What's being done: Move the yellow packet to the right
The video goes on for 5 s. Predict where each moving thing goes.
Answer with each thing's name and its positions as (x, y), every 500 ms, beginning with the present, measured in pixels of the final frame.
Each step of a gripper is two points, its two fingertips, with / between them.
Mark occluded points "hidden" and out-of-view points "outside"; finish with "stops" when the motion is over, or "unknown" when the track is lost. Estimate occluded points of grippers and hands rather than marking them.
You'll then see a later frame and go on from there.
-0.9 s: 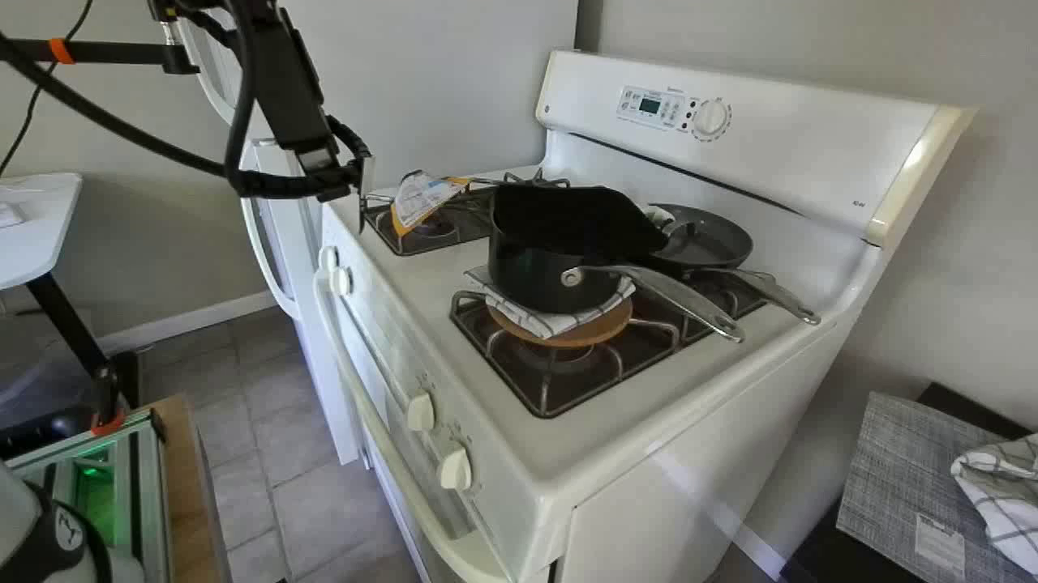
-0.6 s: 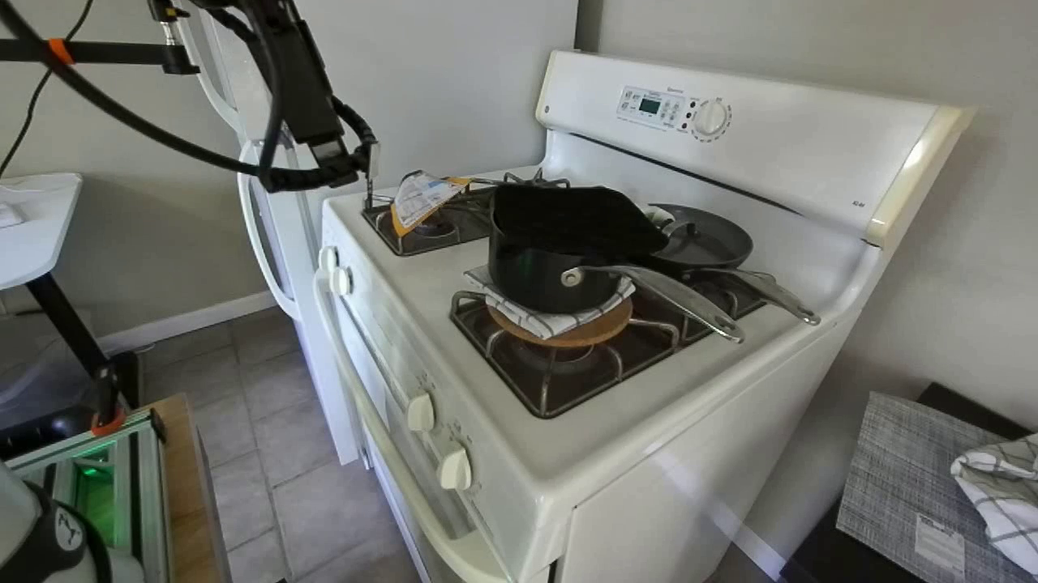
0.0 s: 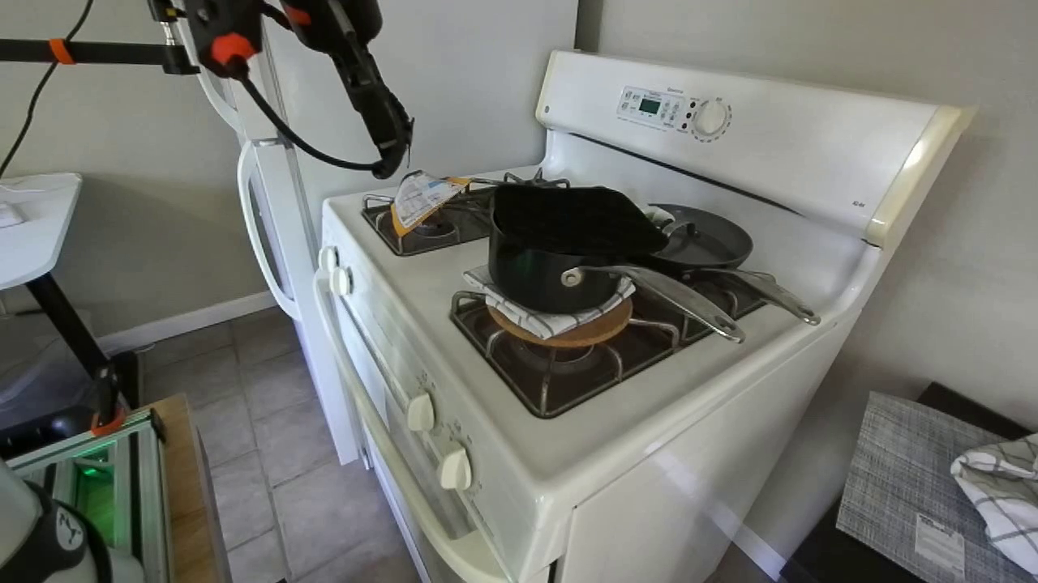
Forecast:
yellow and white packet: (423, 201) (423, 201) (423, 201) (423, 201) (426, 199) (428, 198) (431, 197) (433, 195) (434, 192) (431, 185) (428, 178)
gripper: (394, 160)/(371, 114) (444, 185)/(417, 144) (448, 188)/(421, 148) (452, 209)/(425, 168) (444, 215)/(419, 173) (459, 207)/(435, 165) (468, 204)/(444, 164) (468, 215)/(449, 173) (441, 219)/(425, 172) (441, 191)/(427, 155) (432, 169)/(429, 161)

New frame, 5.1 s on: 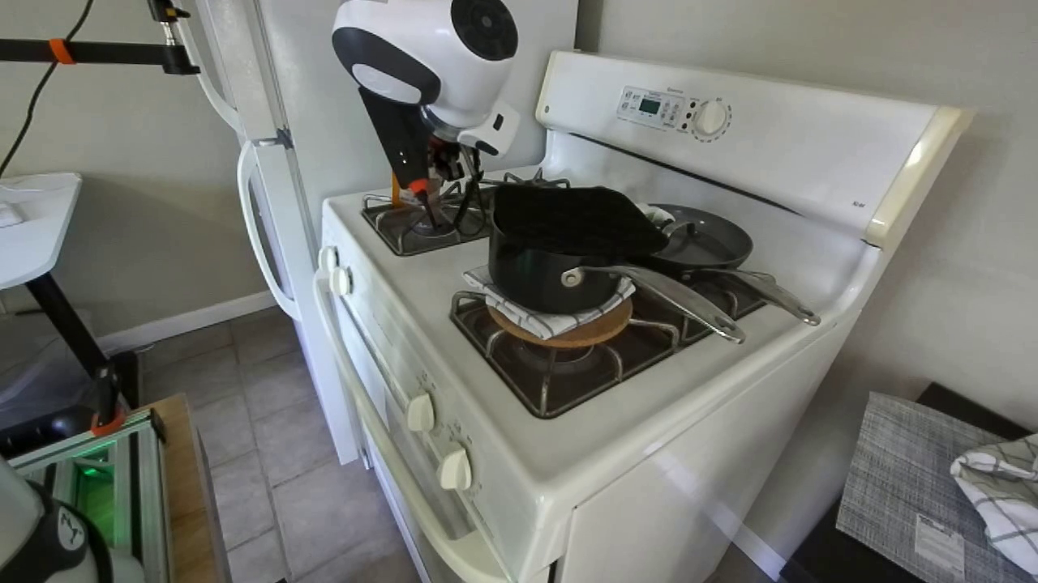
yellow and white packet: (428, 177) (417, 141) (434, 72) (476, 23) (565, 6) (592, 30) (619, 54) (616, 91) (605, 133) (620, 170) (620, 172)
gripper: (431, 166)/(430, 162) (423, 133)/(423, 133) (449, 35)/(449, 34) outside outside outside outside (617, 76)/(617, 76) (615, 116)/(615, 116) (628, 152)/(628, 152) (624, 163)/(624, 163)

